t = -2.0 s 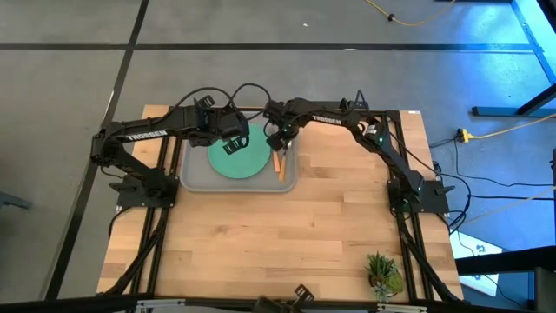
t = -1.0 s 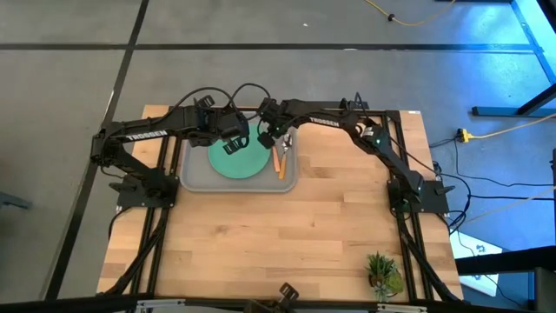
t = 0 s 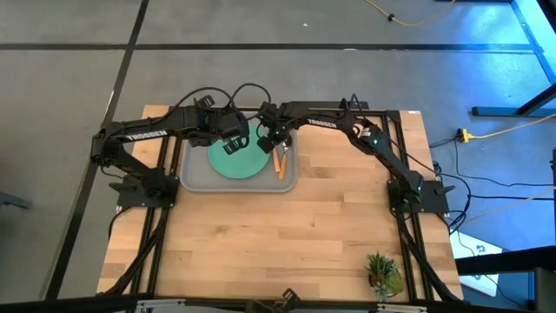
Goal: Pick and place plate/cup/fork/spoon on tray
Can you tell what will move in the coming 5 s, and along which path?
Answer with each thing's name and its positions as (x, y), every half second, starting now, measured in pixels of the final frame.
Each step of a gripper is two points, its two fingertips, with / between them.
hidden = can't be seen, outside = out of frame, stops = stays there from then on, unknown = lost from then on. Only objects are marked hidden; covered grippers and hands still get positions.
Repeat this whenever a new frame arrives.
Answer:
gray tray: (239, 151) (239, 151) (239, 151) (239, 151) (239, 151) (239, 151) (239, 151) (247, 155) (251, 160) (254, 165) (252, 165)
green plate: (239, 150) (239, 150) (239, 150) (239, 150) (239, 150) (239, 150) (239, 150) (245, 154) (249, 159) stops
purple cup: hidden hidden hidden (201, 123) (201, 123) (201, 123) (201, 123) (208, 127) (210, 131) (209, 137) (207, 137)
robot's left gripper: (226, 118)/(228, 121) (226, 118)/(228, 121) (225, 119)/(227, 121) (217, 137)/(218, 140) (205, 165)/(205, 165) (201, 181)/(201, 181) (201, 184)/(201, 184) (205, 187)/(205, 187) (209, 194)/(209, 194) (212, 201)/(212, 201) (218, 199)/(218, 199)
robot's right gripper: (274, 141)/(274, 141) (273, 147)/(273, 147) (275, 143)/(275, 143) (287, 150)/(287, 150) (285, 161)/(285, 161) (284, 172)/(284, 172) (286, 178)/(286, 178) (300, 188)/(300, 188) stops

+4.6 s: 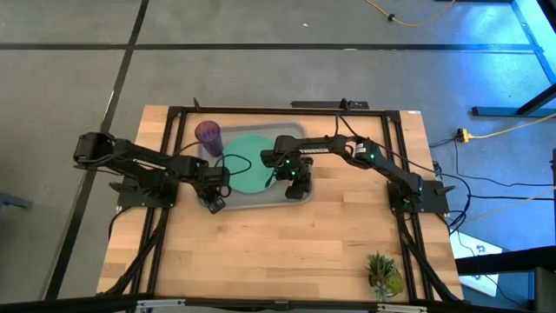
gray tray: (255, 166) (251, 164) (251, 164) (251, 164) (251, 164) (251, 165) (254, 166) (260, 172) (268, 177) (273, 181) (275, 180)
green plate: (252, 164) (248, 163) (248, 163) (248, 163) (248, 163) (249, 163) (252, 164) (259, 170) (267, 175) (273, 178) (274, 178)
purple cup: (209, 138) (206, 136) (206, 136) (206, 136) (206, 136) (206, 137) (210, 138) (219, 141) (228, 146) (234, 149) (235, 149)
fork with orange handle: hidden hidden hidden (285, 164) (285, 164) (285, 165) (289, 168) (296, 175) (304, 181) (310, 185) (311, 184)
spoon with orange handle: hidden hidden hidden (295, 164) (295, 164) (295, 165) (298, 168) (306, 177) (314, 183) (320, 187) (322, 186)
robot's left gripper: (213, 202)/(213, 202) (220, 198)/(220, 198) (221, 187)/(221, 187) (219, 188)/(219, 188) (211, 185)/(211, 185) (212, 183)/(212, 183) (212, 183)/(212, 183) (212, 182)/(212, 182) (198, 170)/(198, 170) stops
robot's right gripper: (307, 192)/(307, 192) (299, 188)/(299, 188) (295, 177)/(295, 177) (294, 164)/(294, 164) (291, 175)/(291, 175) (298, 172)/(298, 172) (304, 177)/(304, 177) (310, 190)/(310, 190) (320, 199)/(320, 199) (328, 196)/(328, 196) (328, 184)/(328, 184)

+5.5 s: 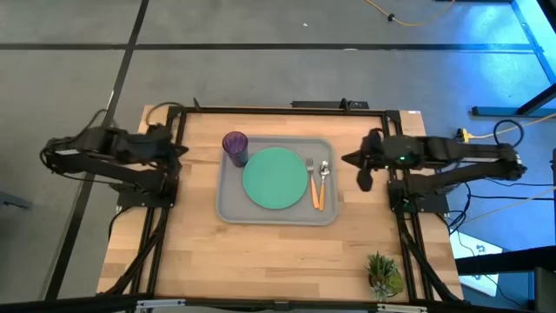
robot's left gripper: (192, 151)/(192, 151) (170, 136)/(170, 136) (156, 133)/(156, 133) (164, 135)/(164, 135) (185, 143)/(185, 143) (208, 157)/(208, 157) (218, 167)/(218, 167) stops
robot's right gripper: (341, 158)/(341, 158) (353, 156)/(353, 156) (363, 160)/(363, 160) (362, 169)/(362, 169) (356, 179)/(356, 179) (356, 183)/(356, 183) (351, 188)/(351, 188) (350, 189)/(350, 189) (349, 181)/(348, 180) stops

